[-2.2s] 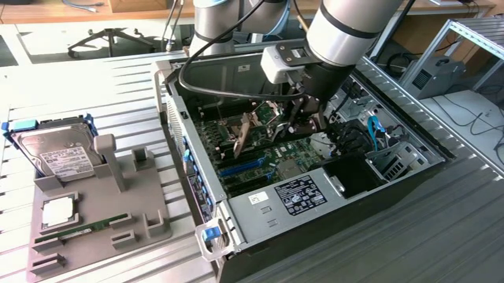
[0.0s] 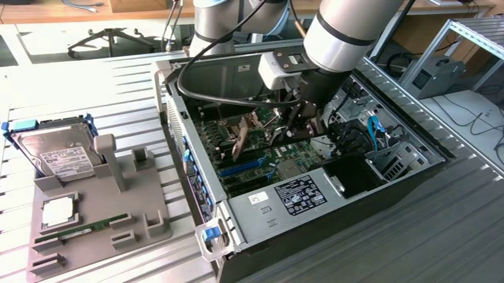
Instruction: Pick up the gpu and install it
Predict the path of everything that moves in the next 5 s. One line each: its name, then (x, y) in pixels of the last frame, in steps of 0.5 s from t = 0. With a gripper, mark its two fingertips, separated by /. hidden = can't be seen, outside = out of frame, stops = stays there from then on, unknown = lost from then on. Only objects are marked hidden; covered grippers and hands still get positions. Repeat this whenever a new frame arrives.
gripper: (281, 130)/(284, 137) (280, 130)/(284, 138) (280, 131)/(284, 138) (280, 131)/(283, 139) (279, 132)/(283, 139) (279, 132)/(283, 140) (279, 133)/(282, 140) (279, 133)/(282, 141) (278, 134)/(282, 142) (278, 135)/(282, 142) (273, 137)/(277, 145)

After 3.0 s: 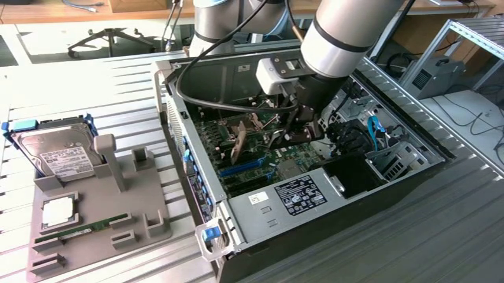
graphics card with metal bracket: (272, 142) (271, 143) (269, 144) (268, 145) (267, 145) (266, 146) (264, 146) stops
gripper: (279, 133)/(282, 140) (279, 133)/(282, 141) (278, 134)/(282, 142) (278, 135)/(282, 142) (273, 137)/(277, 145) (272, 138)/(276, 145) (271, 138)/(274, 146) stops

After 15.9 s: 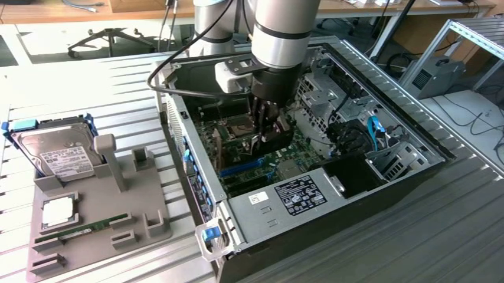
graphics card with metal bracket: (254, 148) (254, 148) (254, 147) (250, 150) (244, 155) (240, 158) stops
gripper: (258, 139)/(262, 145) (259, 139)/(263, 145) (259, 138)/(263, 145) (259, 138)/(262, 145) (244, 147)/(247, 154) (239, 150)/(242, 156) stops

